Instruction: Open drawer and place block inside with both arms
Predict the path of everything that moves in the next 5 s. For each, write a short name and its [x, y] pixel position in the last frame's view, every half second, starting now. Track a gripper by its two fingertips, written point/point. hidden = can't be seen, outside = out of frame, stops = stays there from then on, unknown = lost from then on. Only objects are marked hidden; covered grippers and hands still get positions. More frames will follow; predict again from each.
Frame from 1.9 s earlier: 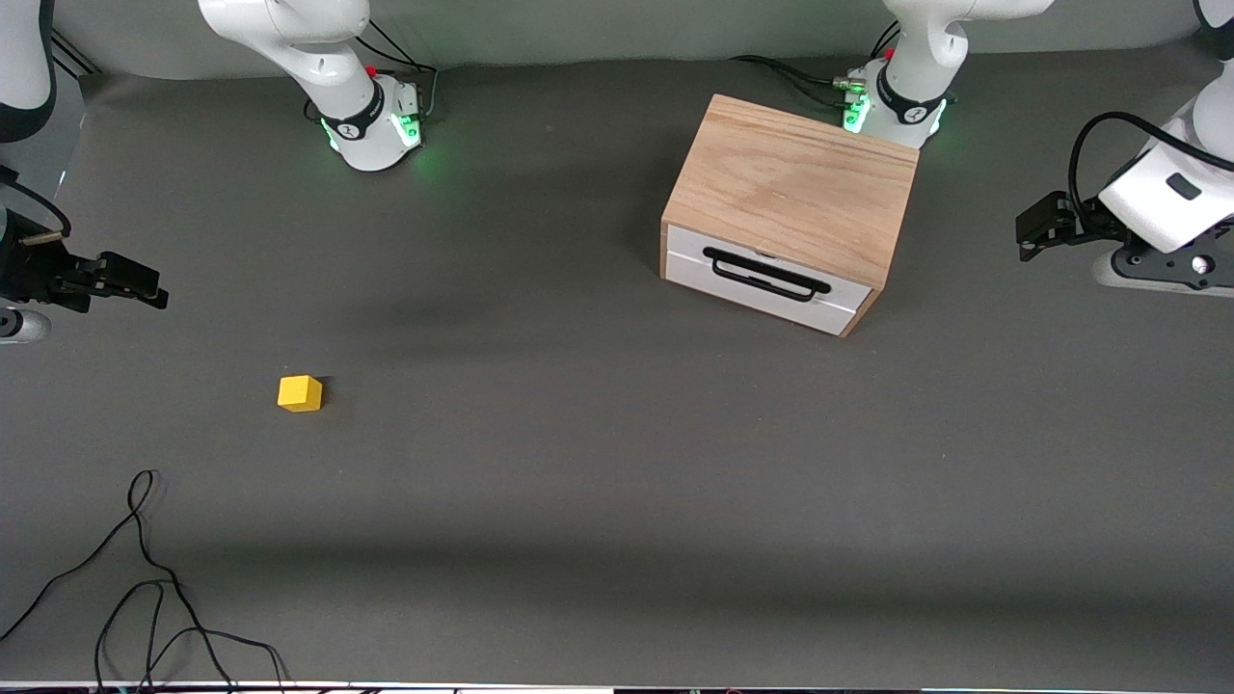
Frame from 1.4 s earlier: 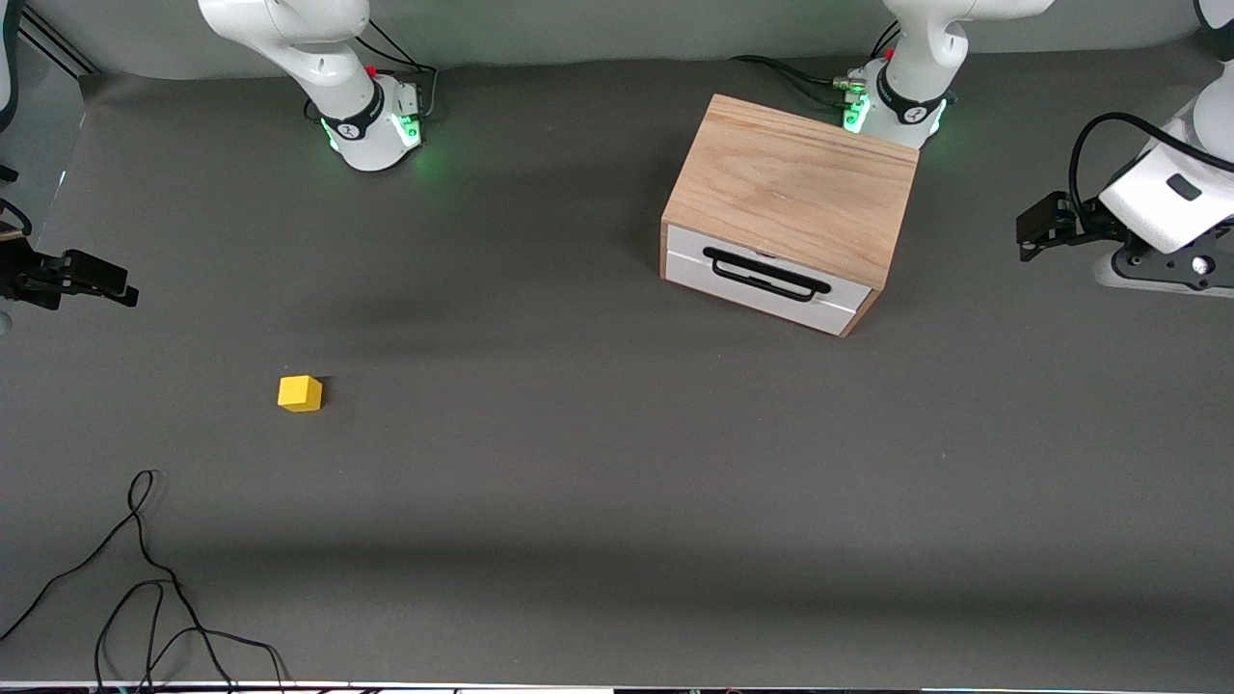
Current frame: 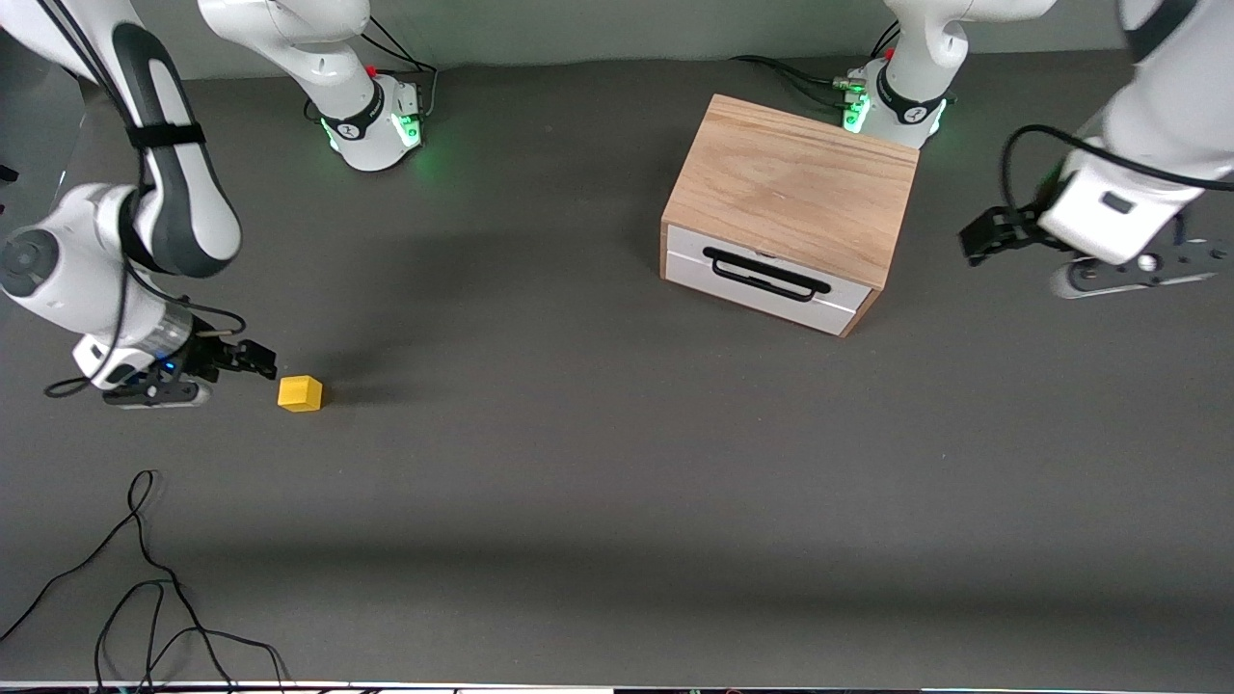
yellow block: [299, 393] [299, 393] [299, 393] [299, 393] [295, 396] [255, 393] [208, 371] [184, 339] [180, 323] [192, 320] [204, 318]
white-fronted wooden drawer with black handle: [781, 227] [781, 227] [781, 227] [781, 227] [781, 227] [781, 227] [778, 235] [773, 251] [769, 267] [764, 282] [760, 297]
robot's left gripper: [976, 258]/[1058, 244] [877, 285]/[941, 252] [770, 296]/[820, 252] [754, 318]/[790, 267] [744, 321]/[770, 270] [739, 319]/[764, 270] [741, 332]/[763, 283] [745, 357]/[765, 306] [739, 393]/[759, 341] [737, 406]/[759, 355] [729, 433]/[752, 383]
robot's right gripper: [218, 376]/[271, 374] [248, 398]/[297, 397] [273, 399]/[320, 398] [280, 398]/[321, 397] [288, 400]/[315, 399] [250, 409]/[280, 407] [172, 372]/[207, 369] [139, 341]/[177, 339] [178, 321]/[216, 321] [187, 321]/[224, 321] [193, 326]/[230, 325]

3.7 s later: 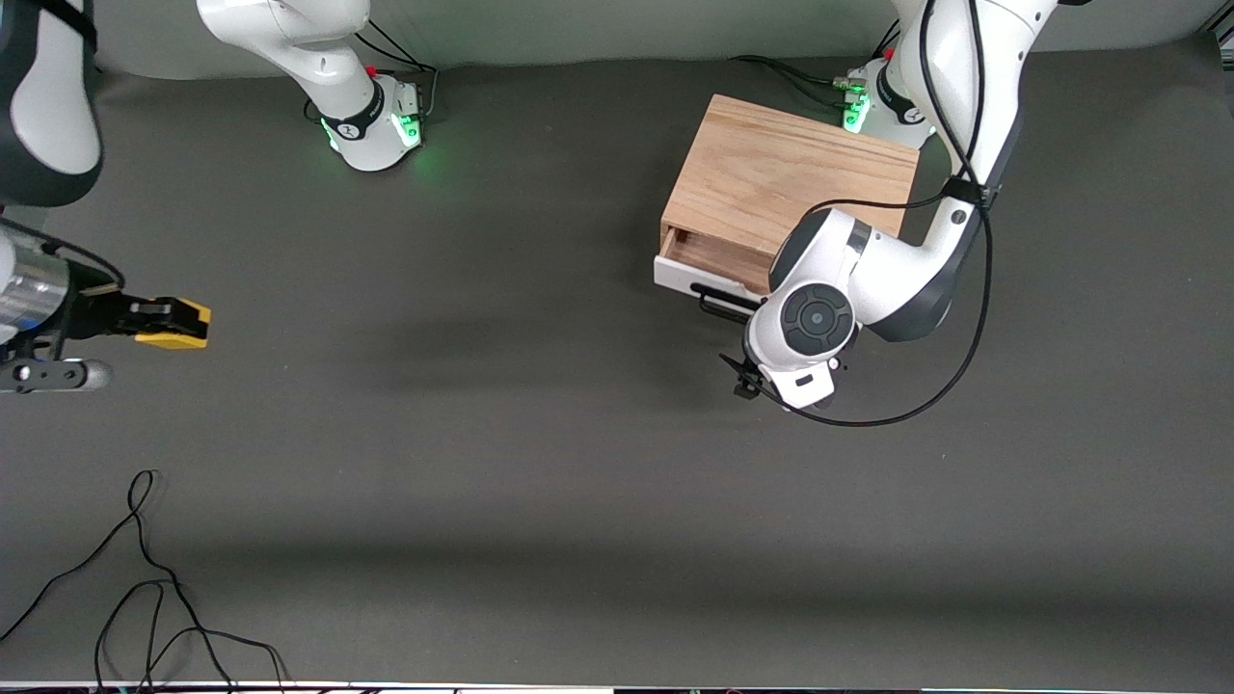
yellow block: [174, 324] [186, 322] [198, 319] [202, 318] [201, 318] [256, 311] [391, 293] [572, 282] hidden hidden [690, 289]
white-fronted wooden drawer with black handle: [771, 258] [767, 274] [762, 289] stops
robot's left gripper: [745, 376]/[765, 324] [738, 397]/[758, 345] [730, 422]/[753, 373] [736, 447]/[758, 393] [817, 392]/[851, 330] [947, 328]/[1015, 283] [1060, 315]/[1152, 310] [1082, 325]/[1177, 326] [1081, 316]/[1171, 316] [1071, 266]/[1155, 268] [1066, 264]/[1150, 266]
robot's right gripper: [163, 332]/[201, 331] [184, 319]/[221, 319] [192, 325]/[229, 325] [191, 325]/[228, 325] [189, 325]/[226, 325] [231, 321]/[268, 322] [377, 294]/[414, 298] [554, 284]/[590, 294] [653, 284]/[687, 295] [678, 281]/[709, 292] [675, 288]/[705, 299]

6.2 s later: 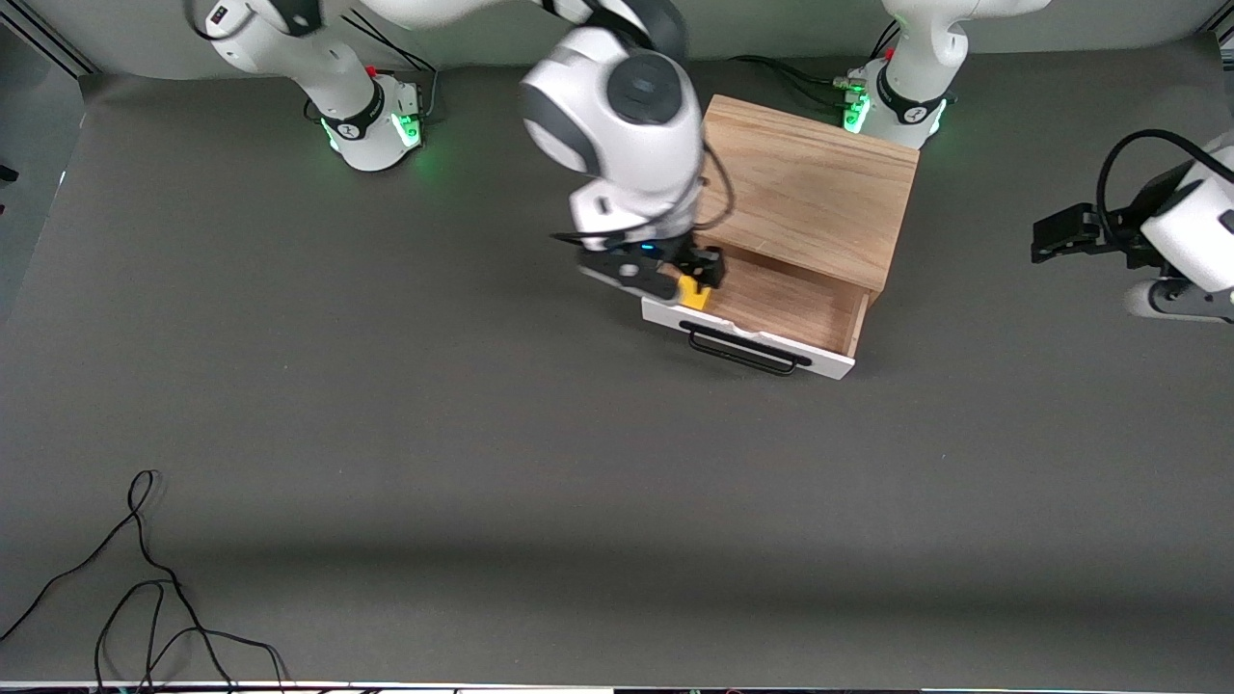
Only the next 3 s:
robot's right gripper: [637, 265]/[695, 288] [442, 278]/[505, 299] [251, 279]/[319, 286] [131, 296]/[199, 300] [88, 295]/[155, 302] stops

